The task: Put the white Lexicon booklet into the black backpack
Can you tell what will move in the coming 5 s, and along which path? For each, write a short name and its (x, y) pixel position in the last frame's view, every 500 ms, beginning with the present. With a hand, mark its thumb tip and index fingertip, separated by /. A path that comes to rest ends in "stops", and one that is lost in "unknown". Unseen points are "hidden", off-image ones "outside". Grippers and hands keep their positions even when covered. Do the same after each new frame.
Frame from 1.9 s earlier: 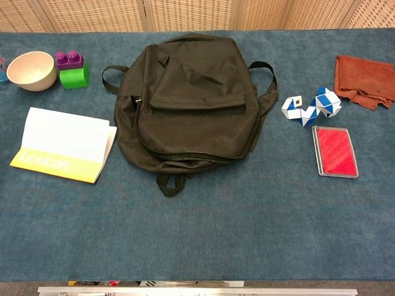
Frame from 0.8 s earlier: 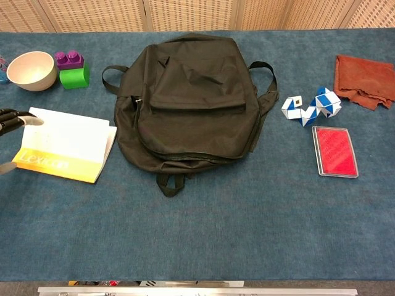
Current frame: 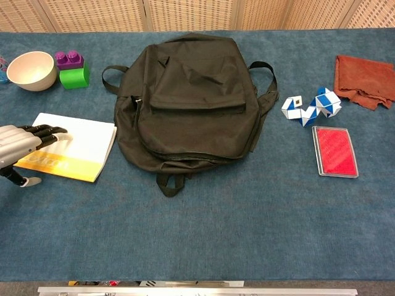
white and yellow Lexicon booklet: (67, 147) (68, 147) (74, 144) (80, 131) (86, 123) (83, 117) (60, 105) (55, 105) (53, 111) (53, 114) (51, 113)
left robot hand: (41, 180)/(72, 137) (48, 176)/(77, 133) (58, 170)/(80, 134) (64, 147)/(78, 125) (70, 134)/(73, 124) (66, 127)/(64, 123) (42, 117)/(38, 112) (30, 119)/(25, 113) (25, 125)/(20, 119) (25, 129)/(21, 123) (21, 128)/(17, 123)
right robot hand: outside outside outside outside outside outside (376, 112)/(364, 49) (281, 140)/(255, 92) (230, 157)/(203, 122) (215, 163)/(190, 132) (210, 141)/(191, 118)

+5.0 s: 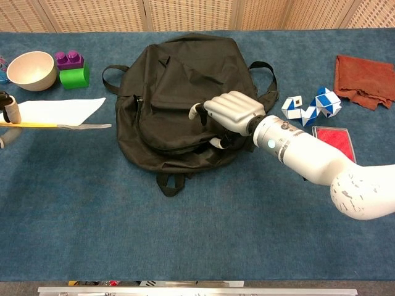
white and yellow Lexicon booklet: (51, 113) (51, 112) (67, 117) (99, 123) (148, 125) (164, 113) (187, 112) (192, 102) (187, 96) (180, 87) (182, 90)
black backpack: (189, 105) (189, 107) (189, 107) (188, 104) (185, 98) (184, 94) (184, 92) (183, 90) stops
left robot hand: (21, 128)/(17, 123) (20, 127)/(16, 121) (33, 131)/(28, 125) (68, 134)/(67, 126) (117, 132)/(115, 124) (141, 122)/(138, 115) (165, 118)/(162, 111) (173, 109)/(171, 102) (166, 104)/(162, 98) (161, 98)/(157, 92) (167, 103)/(163, 98)
right robot hand: (210, 141)/(191, 118) (203, 109)/(193, 101) (194, 64)/(185, 55) (179, 41)/(170, 31) (175, 25)/(166, 14) (177, 20)/(169, 7) (178, 15)/(170, 3) (178, 12)/(170, 0) (177, 9)/(171, 0) stops

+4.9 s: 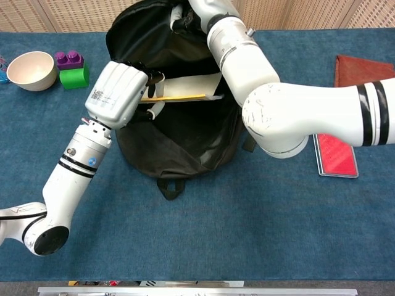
white and yellow Lexicon booklet: (178, 89) (197, 94) (205, 99) (202, 92) (196, 85) (191, 82) (188, 93) (183, 105) stops
black backpack: (183, 89) (183, 89) (182, 88) (183, 86) (183, 86) (183, 86) (184, 86) (185, 87) (187, 90) (190, 98) (192, 102)
left robot hand: (164, 102)/(160, 97) (180, 107)/(177, 101) (188, 110)/(183, 103) (188, 102)/(183, 96) (182, 95)/(177, 89) (175, 96)/(173, 80) (171, 109)/(178, 73) (157, 123)/(172, 73) (130, 135)/(143, 95) (92, 139)/(104, 91) (67, 136)/(76, 84)
right robot hand: (177, 7)/(171, 0) (173, 9)/(168, 0) (171, 7)/(166, 0) (171, 9)/(166, 0) (172, 10)/(166, 0) (170, 10)/(165, 0) (172, 10)/(166, 0) (176, 11)/(170, 0) (181, 19)/(174, 6) (184, 48)/(172, 37) (178, 90)/(164, 50)

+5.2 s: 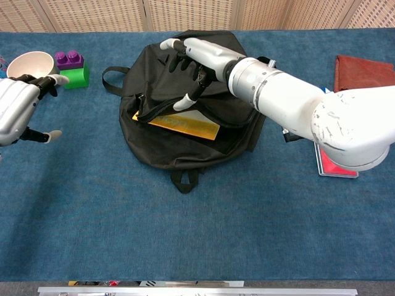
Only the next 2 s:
left robot hand: (62, 133)/(69, 80) (54, 130)/(59, 77) (39, 121)/(38, 65) (2, 121)/(0, 67) outside
right robot hand: (174, 108)/(161, 47) (188, 91)/(175, 33) (275, 47)/(271, 30) (372, 65)/(373, 57) outside

